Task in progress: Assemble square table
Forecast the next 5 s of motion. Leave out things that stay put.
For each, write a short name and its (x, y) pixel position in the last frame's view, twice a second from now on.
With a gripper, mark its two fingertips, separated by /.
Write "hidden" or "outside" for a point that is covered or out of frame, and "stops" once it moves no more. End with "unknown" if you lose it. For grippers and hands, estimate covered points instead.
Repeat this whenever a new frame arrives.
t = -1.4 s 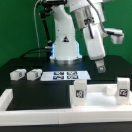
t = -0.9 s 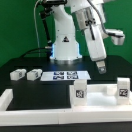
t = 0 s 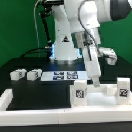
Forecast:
white square tabletop: (101, 97) (101, 97) (101, 97) (101, 97) (101, 97) (90, 95) (83, 94) (78, 93) (75, 92) (77, 92) (73, 91)
gripper: (95, 78)/(96, 85) (97, 85)/(99, 93) (96, 87)/(98, 92) (97, 88)/(98, 89) (97, 88)/(98, 89) (83, 85)/(83, 86) (76, 86)/(77, 86) (57, 87)/(59, 87) (54, 88)/(56, 88) (49, 91)/(51, 91) (58, 95)/(59, 95)

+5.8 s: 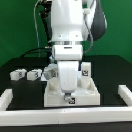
white square tabletop: (72, 92) (79, 93) (98, 97) (98, 96) (100, 96) (100, 96) stops
gripper: (68, 100)/(68, 100) (71, 101)/(71, 100) (99, 108)/(99, 107) (98, 108)/(98, 107) (99, 108)/(99, 107) (97, 110)/(96, 106) (96, 111)/(93, 102) (96, 111)/(93, 102) (83, 85)/(83, 78) (77, 79)/(83, 73) (45, 73)/(58, 69)

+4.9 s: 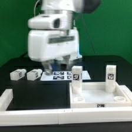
gripper: (54, 76)/(66, 72) (28, 70)/(46, 66) (20, 70)/(41, 68) (13, 70)/(32, 70) (17, 71)/(34, 71) (22, 70)/(38, 69) (22, 72)/(37, 71) (23, 73)/(37, 73) (25, 72)/(39, 72) (27, 74)/(41, 74) (31, 74)/(37, 74)

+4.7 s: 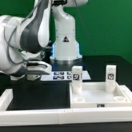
white table leg: (34, 75) (35, 72) (36, 69) (37, 64) (39, 59) (39, 53) (57, 48) (83, 44) (91, 50) (116, 65) (121, 74)
gripper: (28, 74)/(40, 74) (31, 74)/(37, 74) (31, 74)/(37, 74) (32, 57)/(39, 56) (33, 60)/(40, 60) (33, 46)/(42, 45) (41, 42)/(51, 42) (76, 36)/(87, 35) (87, 41)/(98, 40) (110, 55)/(120, 54) (117, 64)/(128, 63)

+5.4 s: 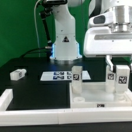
white table leg: (122, 81) (123, 84) (123, 86) (123, 86) stops
gripper: (117, 72)/(128, 71) (118, 74)/(129, 74) (118, 76)/(129, 76) (118, 77)/(129, 77) (111, 77)/outside (111, 77)/outside (111, 71)/outside (102, 68)/(128, 69) (112, 71)/outside (112, 78)/outside (119, 78)/(130, 80)

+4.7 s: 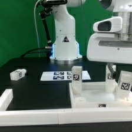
white square tabletop: (100, 95) (100, 96) (101, 96) (101, 98) stops
white table leg: (125, 86) (123, 87) (122, 87) (125, 88) (127, 89) (127, 89) (126, 89) (125, 89) (123, 89) (124, 90) (124, 90)
gripper: (115, 78)/outside (119, 78)/(130, 80) (118, 77)/(124, 80) (126, 78)/(127, 81) (122, 76)/outside (118, 77)/outside (116, 80)/outside (122, 81)/(131, 83) (118, 82)/(122, 85) (118, 83)/(119, 86) (116, 82)/outside

